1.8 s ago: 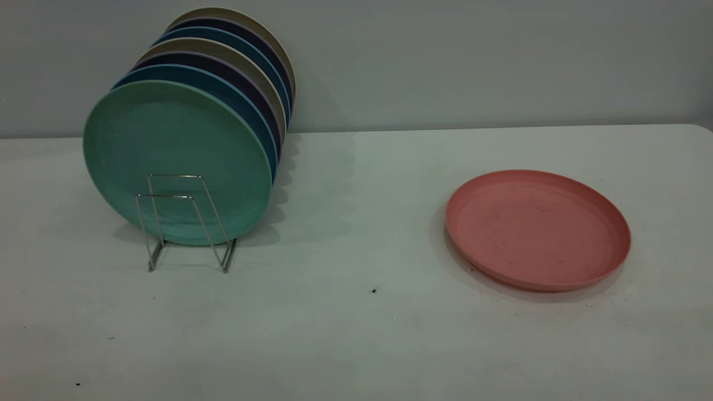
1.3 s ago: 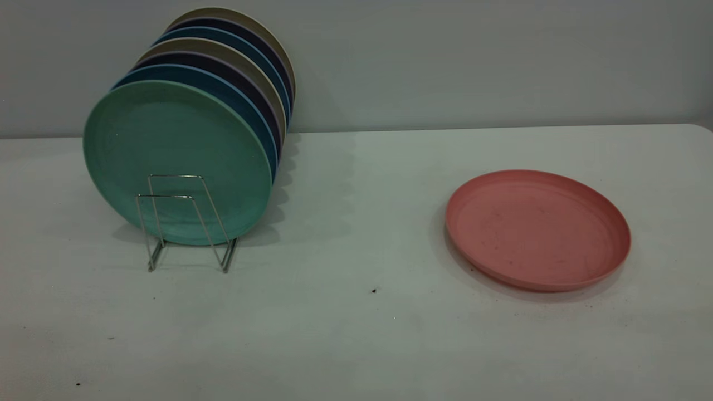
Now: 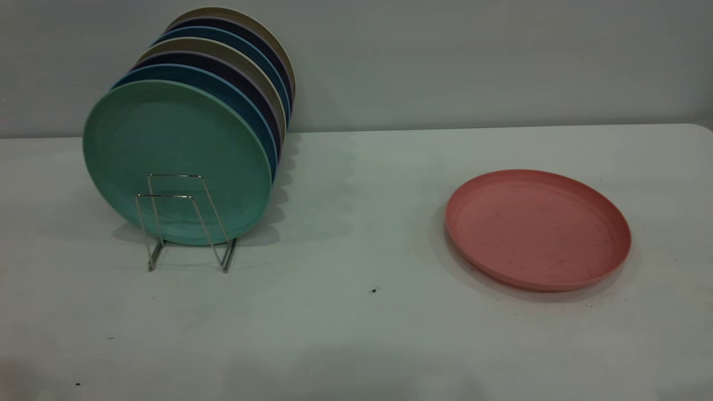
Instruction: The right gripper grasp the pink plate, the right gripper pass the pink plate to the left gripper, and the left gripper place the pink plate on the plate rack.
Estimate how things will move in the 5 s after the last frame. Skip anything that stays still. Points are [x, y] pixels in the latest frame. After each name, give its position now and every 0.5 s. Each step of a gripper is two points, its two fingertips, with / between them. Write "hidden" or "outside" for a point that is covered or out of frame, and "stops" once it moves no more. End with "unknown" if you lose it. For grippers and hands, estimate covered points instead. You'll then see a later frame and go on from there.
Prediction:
pink plate: [538, 229] [538, 229] [538, 229] [538, 229] [500, 212] [459, 194] [424, 177] [413, 173] [406, 181] [316, 130] [177, 79]
robot's left gripper: outside [47, 29]/[98, 26] [273, 135]/[314, 132] [298, 146]/[339, 145] [300, 143]/[342, 142] [300, 147]/[343, 144] [312, 149]/[356, 140] [341, 147]/[354, 142] [343, 145]/[349, 144] [285, 77]/[289, 80] outside/[106, 2]
robot's right gripper: outside [639, 181]/[688, 195] [626, 203]/[663, 223] [604, 228]/[633, 247] [593, 238]/[603, 245] [533, 215]/[533, 215] [502, 177]/[503, 177] [487, 176]/[487, 176] [489, 104]/[500, 120] outside outside

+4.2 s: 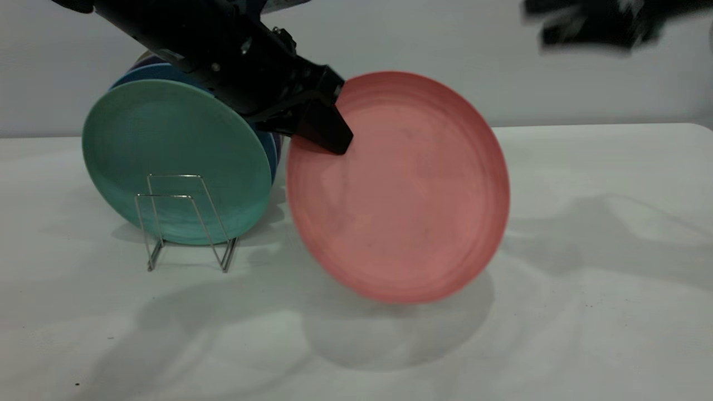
pink plate: [398, 187] [261, 92] [119, 84] [99, 58] [109, 70] [119, 85] [130, 98] [137, 112] [151, 141] [162, 162] [164, 171]
robot's left gripper: [339, 143]/[344, 143] [217, 20]/[220, 22] outside/[67, 4] outside outside [117, 16]/[115, 24] [124, 24]/[122, 32] [135, 42]/[133, 49] [138, 51]/[136, 61] [139, 43]/[135, 69] [124, 50]/[123, 74]
robot's right gripper: outside/[545, 26] outside outside outside outside stops

